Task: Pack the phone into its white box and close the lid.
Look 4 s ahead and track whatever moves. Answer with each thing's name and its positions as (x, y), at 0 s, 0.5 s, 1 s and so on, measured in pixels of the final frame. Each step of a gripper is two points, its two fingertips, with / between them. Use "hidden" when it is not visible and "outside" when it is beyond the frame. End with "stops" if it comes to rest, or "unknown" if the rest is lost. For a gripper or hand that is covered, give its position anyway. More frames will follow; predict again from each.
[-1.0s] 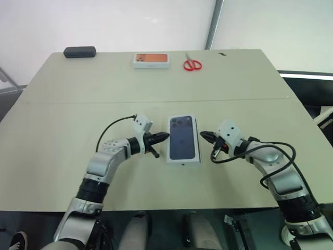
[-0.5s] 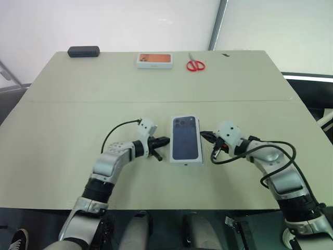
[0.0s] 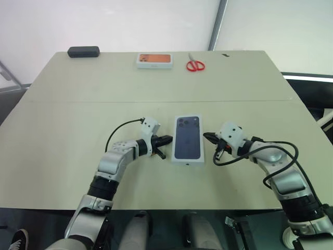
left gripper: (173, 137)/(172, 140) (173, 137)/(172, 139) (174, 136)/(173, 138) (176, 136)/(175, 138) (177, 136)/(176, 138) (178, 136)/(177, 138) (180, 133)/(179, 135) (187, 129)/(186, 131) (181, 133)/(180, 135)
right gripper: (203, 134)/(203, 135) (203, 133)/(204, 135) (204, 133)/(205, 135) (206, 132)/(207, 134) (209, 126)/(209, 128) (202, 130)/(202, 132) (200, 131)/(201, 133) (200, 127)/(201, 129) (196, 143)/(197, 145)

